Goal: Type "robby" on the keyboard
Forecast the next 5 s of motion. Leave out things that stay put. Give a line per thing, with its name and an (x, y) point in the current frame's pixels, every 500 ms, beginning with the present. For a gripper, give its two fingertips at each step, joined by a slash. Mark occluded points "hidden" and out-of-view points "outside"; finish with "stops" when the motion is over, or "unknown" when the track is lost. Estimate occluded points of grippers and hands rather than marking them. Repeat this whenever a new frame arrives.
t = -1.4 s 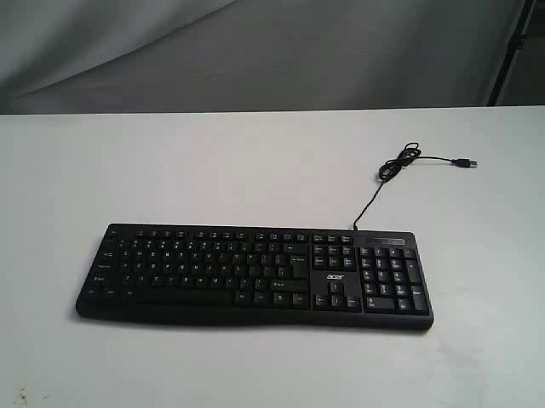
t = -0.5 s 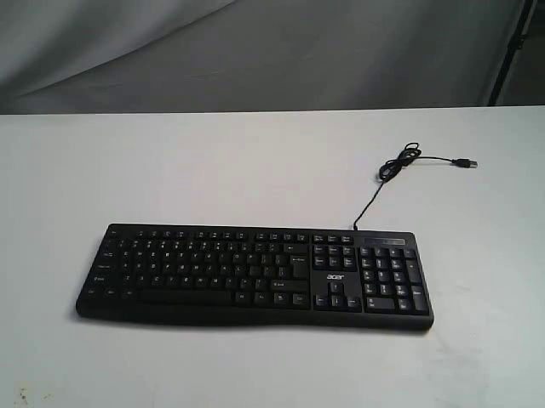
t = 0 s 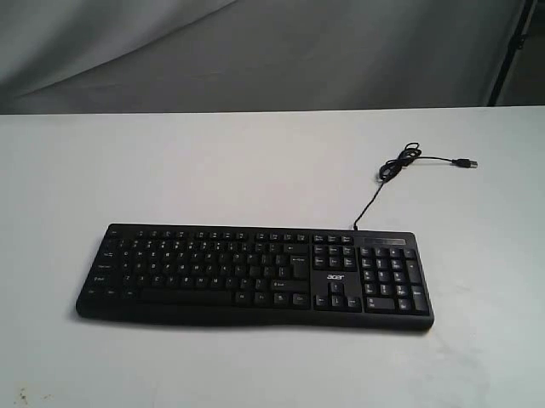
robot's right gripper: outside outside outside outside outside (235, 138)/(235, 138) (171, 204)/(171, 204) (167, 214)/(167, 214) (165, 218)/(165, 218) (154, 232)/(154, 232) (162, 243)/(162, 243)

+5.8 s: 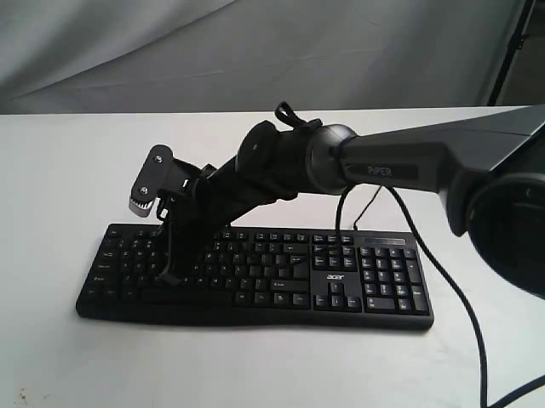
robot's right gripper: (159, 242)/(159, 242) (160, 249)/(160, 249) (158, 252)/(158, 252) (159, 253)/(159, 253) (161, 254)/(161, 254) (159, 248)/(159, 248) (173, 236)/(173, 236) (209, 244)/(209, 244) (221, 244)/(221, 244) (228, 250)/(228, 250) (229, 248)/(229, 248)

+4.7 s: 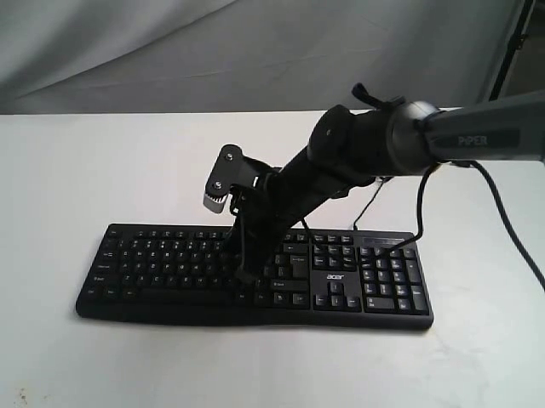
robot's right gripper: (229, 248)/(229, 248) (229, 248)/(229, 248) (229, 248)/(229, 248) (233, 253)/(233, 253) (232, 254)/(232, 254) (232, 257)/(232, 257) (215, 253)/(215, 253) (175, 271)/(175, 271) (168, 276)/(168, 276) (176, 277)/(176, 277) (178, 280)/(178, 280)

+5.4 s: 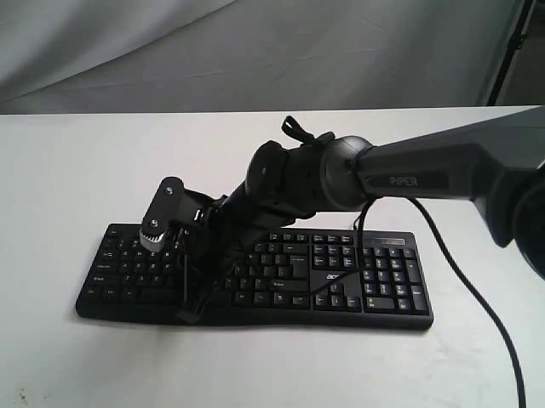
robot's right gripper: (178, 280)/(178, 280) (178, 281)/(178, 281) (177, 274)/(177, 274) (179, 280)/(179, 280) (176, 262)/(176, 262) (188, 248)/(188, 248) (184, 248)/(184, 248) (188, 249)/(188, 249) (188, 250)/(188, 250) (188, 250)/(188, 250) (190, 255)/(190, 255)

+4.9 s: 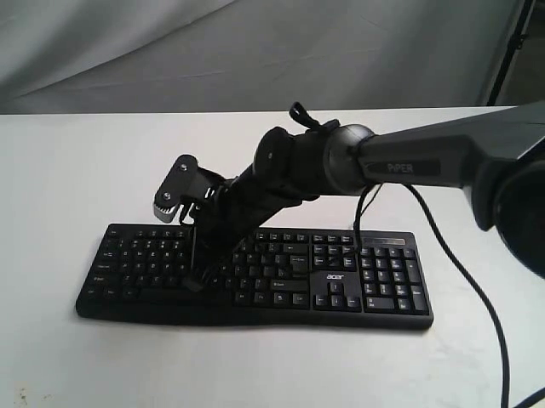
robot's right gripper: (190, 255)/(190, 255) (188, 247)/(188, 247) (189, 189)/(189, 189) outside outside outside outside outside outside outside outside

